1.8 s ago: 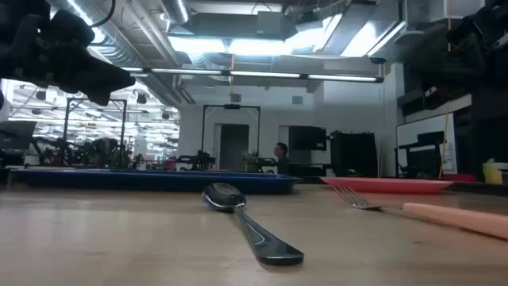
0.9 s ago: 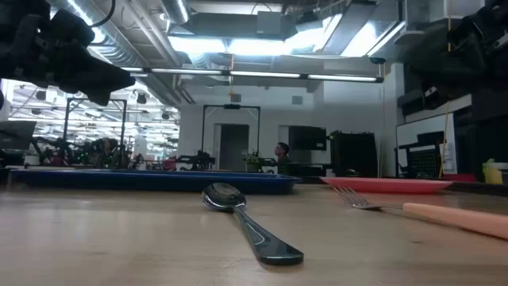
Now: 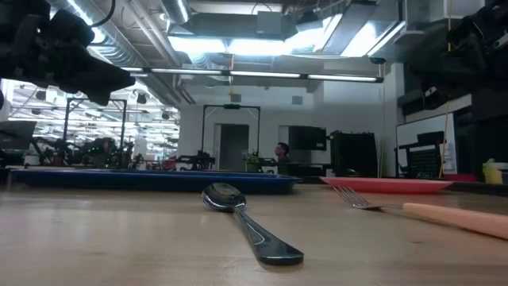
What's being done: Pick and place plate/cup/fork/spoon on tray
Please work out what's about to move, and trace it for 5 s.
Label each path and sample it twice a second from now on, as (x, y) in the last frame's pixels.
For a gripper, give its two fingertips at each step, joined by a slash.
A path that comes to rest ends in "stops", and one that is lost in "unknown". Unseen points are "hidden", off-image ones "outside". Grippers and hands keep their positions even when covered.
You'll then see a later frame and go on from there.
left gripper: (135, 81)/(129, 74) (140, 74)/(135, 72) (137, 48)/(131, 40) (137, 49)/(132, 42) (140, 58)/(135, 51) (140, 58)/(135, 51) (140, 62)/(135, 55) (140, 67)/(135, 59) stops
right gripper: (375, 56)/(381, 51) (376, 56)/(383, 52) outside outside (379, 93)/(383, 89) (384, 106)/(386, 102) (374, 104)/(372, 98) (363, 102)/(358, 95) (347, 116)/(343, 110) (374, 157)/(369, 152) (382, 179)/(378, 173)

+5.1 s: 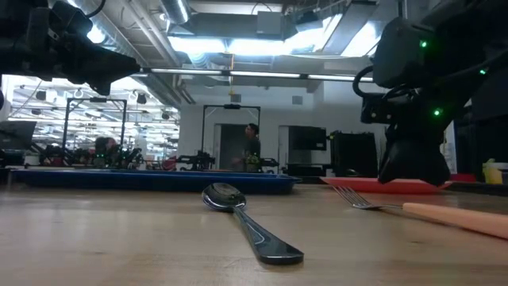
red plate: (387, 185) (376, 178) (341, 155) (249, 142) (194, 149) (176, 171) (181, 174) stops
right gripper: (383, 183)/(379, 176) (368, 174)/(365, 167) (333, 144)/(333, 137) (252, 125)/(255, 117) (200, 134)/(203, 126) (174, 117)/(171, 112) (168, 110)/(165, 106) (274, 59)/(271, 52) (359, 17)/(356, 10) outside outside

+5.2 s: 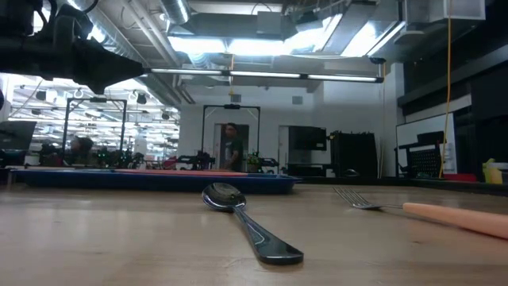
light blue cup: hidden hidden hidden hidden hidden hidden (455, 75) (277, 35) (260, 116) (259, 145) (262, 149)
right gripper: outside outside outside outside outside outside outside (296, 23)/(292, 18) (272, 106)/(270, 101) (273, 132)/(270, 129) (276, 135)/(273, 131)

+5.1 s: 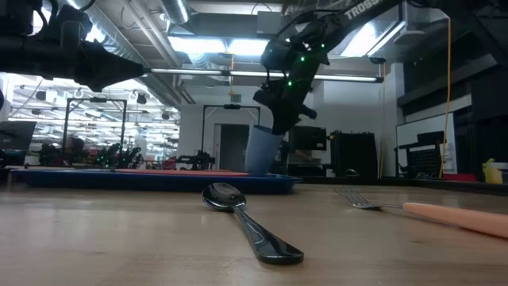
light blue cup: (263, 150) (260, 142) (258, 150) (249, 156) stops
left gripper: (144, 71)/(142, 66) (144, 70)/(142, 64) (144, 69)/(142, 64) (144, 69)/(142, 64) (144, 72)/(142, 66) (144, 75)/(142, 68) (144, 77)/(142, 71) (144, 77)/(142, 71) (141, 83)/(138, 76) (138, 91)/(133, 82) (138, 91)/(133, 82)
right gripper: (276, 135)/(274, 132) (272, 127)/(270, 125) (267, 133)/(265, 131) (253, 134)/(252, 131) (252, 145)/(251, 141) (253, 159)/(254, 155) (264, 175)/(266, 171) (236, 146)/(237, 142) (245, 156)/(246, 152) (269, 179)/(270, 176) (277, 180)/(278, 176)

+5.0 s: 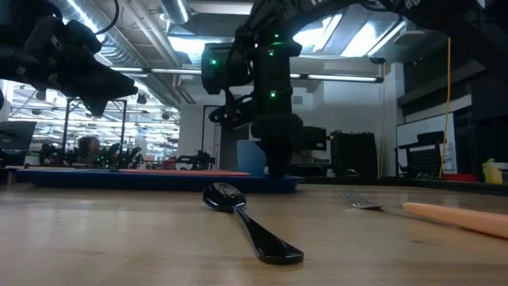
red plate: (185, 174) (185, 174) (185, 174) (185, 174) (178, 174) (162, 174) (153, 174) stops
left gripper: (138, 91)/(133, 82) (139, 91)/(134, 82) (139, 91)/(134, 82) (139, 91)/(134, 82) (139, 91)/(134, 82) (139, 91)/(134, 82) (140, 91)/(135, 83) (140, 91)/(135, 83) (139, 71)/(133, 63) (141, 75)/(136, 67) (141, 75)/(136, 67)
right gripper: (277, 180)/(278, 176) (263, 173)/(264, 170) (258, 167)/(259, 164) (258, 173)/(259, 170) (248, 178)/(249, 175) (228, 174)/(230, 172) (240, 147)/(243, 144) (291, 91)/(294, 88) (298, 56)/(308, 59) (220, 133)/(234, 136) (145, 75)/(173, 65)

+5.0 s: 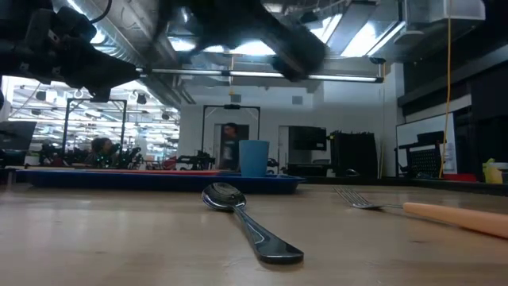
metal spoon: (249, 223) (249, 223) (249, 223) (249, 223) (249, 223) (246, 223) (242, 223) (238, 200) (232, 143) (238, 152) (240, 166)
left gripper: (141, 75)/(136, 67) (141, 75)/(136, 67) (141, 75)/(136, 67) (141, 76)/(136, 68) (140, 79)/(135, 72) (140, 80)/(135, 73) (140, 81)/(135, 73) (140, 81)/(135, 74) (140, 82)/(135, 75) (139, 83)/(135, 76) (139, 86)/(134, 79)
right gripper: (145, 75)/(173, 65) outside outside (160, 81)/(179, 90) (202, 134)/(218, 141) (215, 171)/(231, 175) (219, 200)/(234, 201) (223, 196)/(236, 195) (227, 143)/(234, 142) (234, 150)/(238, 150) (237, 164)/(241, 164)

